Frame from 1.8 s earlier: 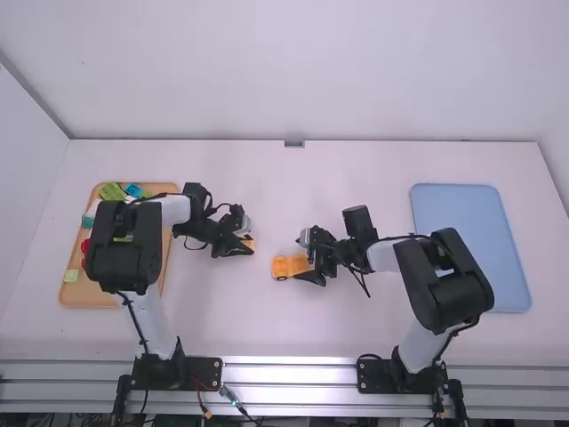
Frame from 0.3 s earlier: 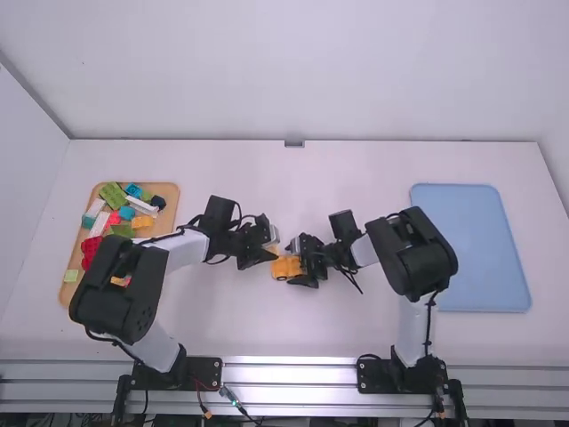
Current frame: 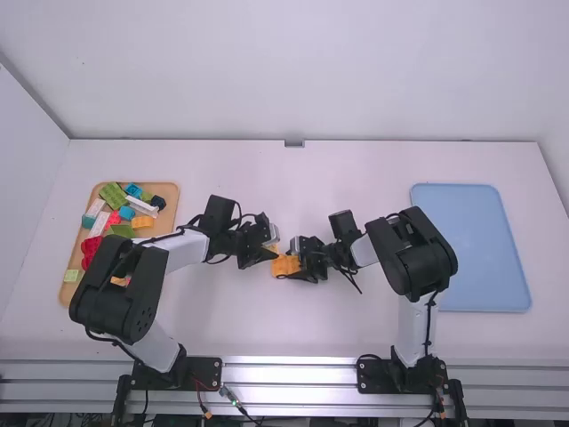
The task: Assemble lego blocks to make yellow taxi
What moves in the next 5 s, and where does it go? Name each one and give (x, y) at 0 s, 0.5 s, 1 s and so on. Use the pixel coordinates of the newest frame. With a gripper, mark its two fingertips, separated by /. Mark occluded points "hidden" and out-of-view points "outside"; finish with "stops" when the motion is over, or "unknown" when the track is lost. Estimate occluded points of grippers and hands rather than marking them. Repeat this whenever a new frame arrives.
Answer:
yellow lego brick: (271, 248) (273, 243) (275, 249) (276, 248) (282, 253) stops
robot's left gripper: (276, 246)/(277, 255) (277, 239)/(279, 249) (279, 247)/(280, 256) (283, 245)/(283, 254) (290, 252)/(289, 261) (290, 252)/(289, 262) (290, 251)/(290, 261) (286, 245)/(287, 264) (285, 240)/(286, 258) (285, 238)/(287, 259) (287, 247)/(287, 247)

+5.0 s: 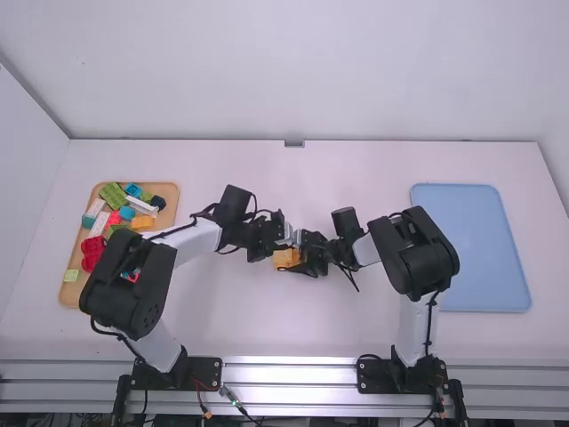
robot's left gripper: (287, 247)/(287, 247) (286, 253)/(286, 253) (285, 257)/(285, 257) (285, 256)/(285, 256) (285, 255)/(285, 255) (274, 233)/(274, 233) (239, 193)/(256, 220) (234, 185)/(255, 207) (179, 206)/(211, 202) (111, 250)/(146, 230) (83, 277)/(117, 253)
robot's right gripper: (288, 268)/(289, 249) (288, 268)/(289, 249) (288, 269)/(289, 250) (288, 269)/(289, 249) (288, 268)/(289, 249) (288, 268)/(289, 249) (288, 275)/(290, 243) (292, 266)/(297, 235) (297, 247)/(306, 213) (297, 232)/(308, 198) (303, 227)/(316, 194)

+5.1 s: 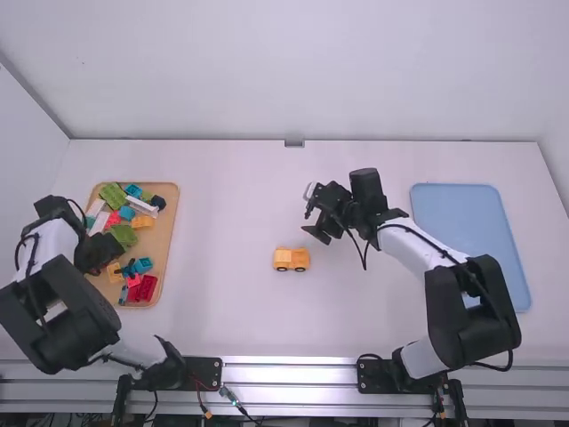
robot's left gripper: (85, 280)/(116, 257) (97, 282)/(120, 266) (99, 275)/(119, 262) (104, 278)/(123, 266) (106, 281)/(124, 270) (111, 278)/(129, 270) (114, 279)/(128, 273) (113, 280)/(130, 272) (118, 277)/(129, 271) (119, 277)/(129, 272) (115, 254)/(125, 249)

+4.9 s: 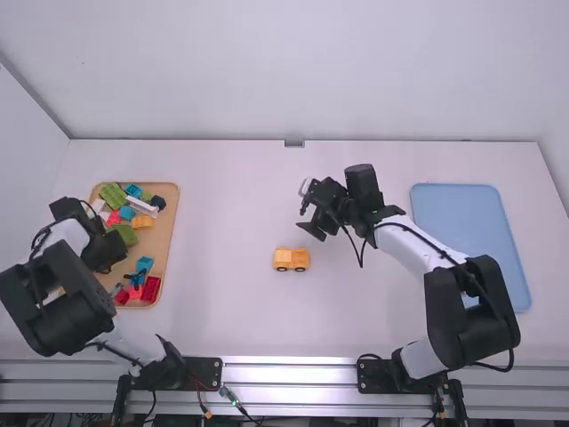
yellow square lego brick: hidden (175, 195) (236, 197) (261, 202) (275, 203) (275, 200) (274, 198) (274, 200) (278, 193) (289, 190) (318, 212)
robot's left gripper: (113, 262)/(123, 257) (168, 206)/(179, 206) (243, 195)/(249, 201) (274, 202)/(276, 210) (279, 202)/(281, 211) (279, 201)/(281, 210) (279, 199)/(281, 208) (278, 194)/(281, 211) (273, 192)/(282, 219) (261, 190)/(278, 213) (241, 170)/(264, 193)
robot's right gripper: (298, 224)/(311, 191) (289, 217)/(302, 183) (291, 211)/(291, 175) (282, 204)/(277, 182) (275, 211)/(268, 191) (275, 205)/(271, 192) (275, 202)/(272, 193) (274, 202)/(272, 193) (274, 196)/(272, 187) (282, 185)/(286, 181) (310, 206)/(318, 201)

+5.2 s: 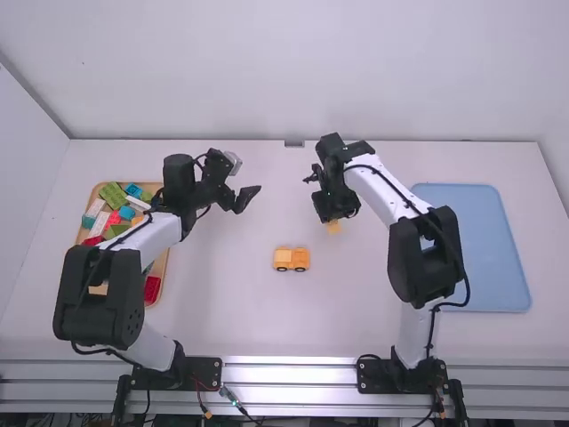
yellow square lego brick: (333, 225) (334, 255) stops
robot's right gripper: (323, 220)/(333, 217) (327, 249)/(337, 249) (340, 249)/(349, 253) (334, 248)/(341, 255) (336, 250)/(341, 258) (343, 253)/(346, 263) (340, 251)/(342, 265) (333, 235)/(338, 268) (325, 210)/(349, 237) (333, 192)/(365, 196) (331, 181)/(361, 170)

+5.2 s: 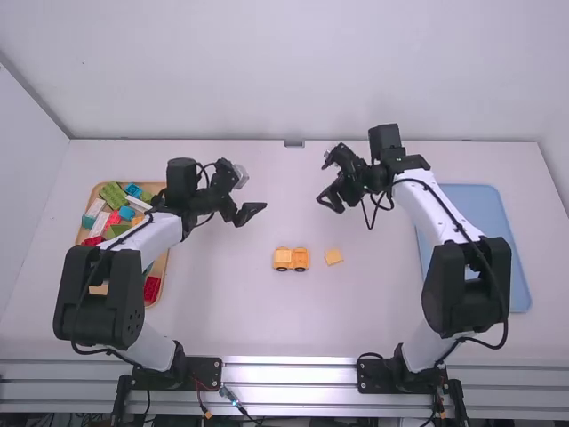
robot's left gripper: (248, 177)/(266, 204) (259, 190)/(269, 222) (277, 205)/(280, 238) (282, 203)/(286, 237) (281, 201)/(286, 235) (281, 201)/(286, 234) (281, 201)/(286, 233) (281, 201)/(286, 233) (281, 209)/(285, 240) (284, 220)/(289, 253) (280, 218)/(289, 250)
robot's right gripper: (319, 199)/(339, 175) (320, 229)/(325, 195) (325, 250)/(327, 215) (331, 272)/(326, 238) (335, 267)/(328, 239) (333, 269)/(327, 246) (331, 265)/(327, 249) (332, 264)/(329, 252) (330, 264)/(327, 253) (324, 260)/(319, 242) (328, 268)/(322, 244)

